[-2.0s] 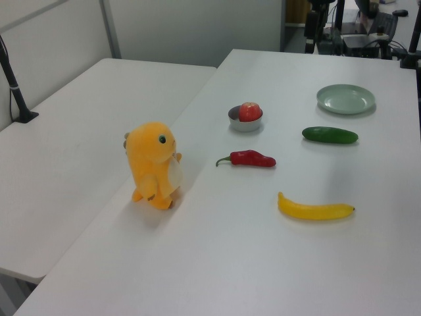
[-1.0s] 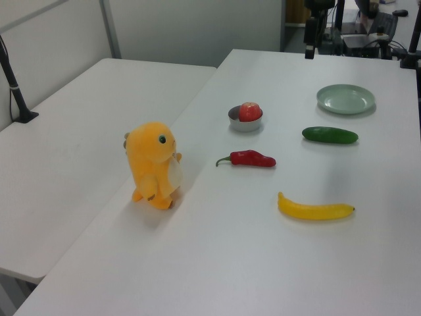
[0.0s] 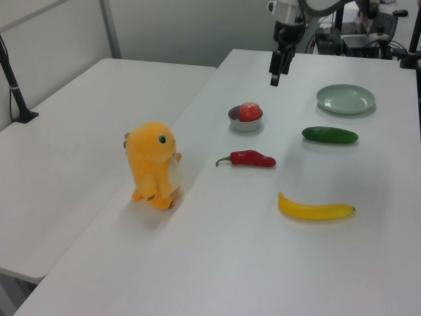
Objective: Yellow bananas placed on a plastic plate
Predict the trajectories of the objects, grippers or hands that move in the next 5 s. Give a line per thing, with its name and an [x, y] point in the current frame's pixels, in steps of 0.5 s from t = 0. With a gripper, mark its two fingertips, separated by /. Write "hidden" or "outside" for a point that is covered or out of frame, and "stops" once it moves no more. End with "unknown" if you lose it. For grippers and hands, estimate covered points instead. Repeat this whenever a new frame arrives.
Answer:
gripper: [285, 73]/[275, 83] [283, 87]/[275, 98] [285, 97]/[279, 109] [298, 118]/[298, 132] [317, 151]/[322, 167] [320, 174]/[326, 193] [319, 190]/[323, 210] [318, 196]/[322, 215] [320, 204]/[322, 214] [320, 206]/[322, 213] [319, 202]/[320, 209]

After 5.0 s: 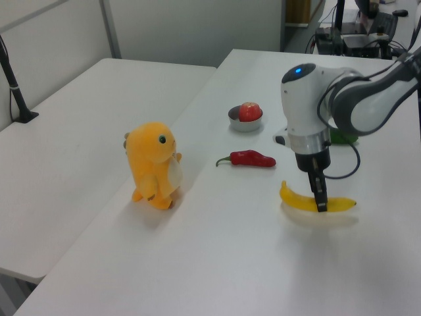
yellow banana: [315, 202] [318, 157] [331, 105] [335, 71] [339, 55] [339, 62] [337, 80] [335, 96] stops
gripper: [319, 200]/[320, 207] [321, 157]/[322, 163] [335, 101]/[336, 105] [339, 70]/[340, 73] [344, 55]/[345, 58] [343, 63]/[344, 65] [341, 81]/[341, 84] [338, 98]/[337, 102] [339, 96]/[336, 104] [339, 83]/[336, 92] [341, 34]/[332, 41]

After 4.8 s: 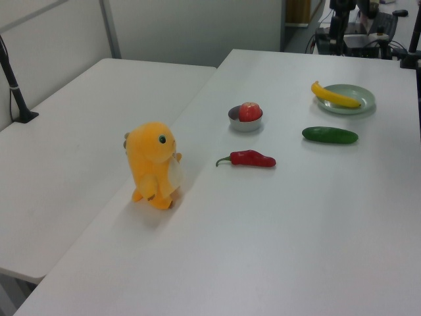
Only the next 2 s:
gripper: [340, 44]/[334, 51] [339, 24]/[327, 29] [322, 39]/[315, 48] [312, 41]/[306, 49] [313, 40]/[308, 50]

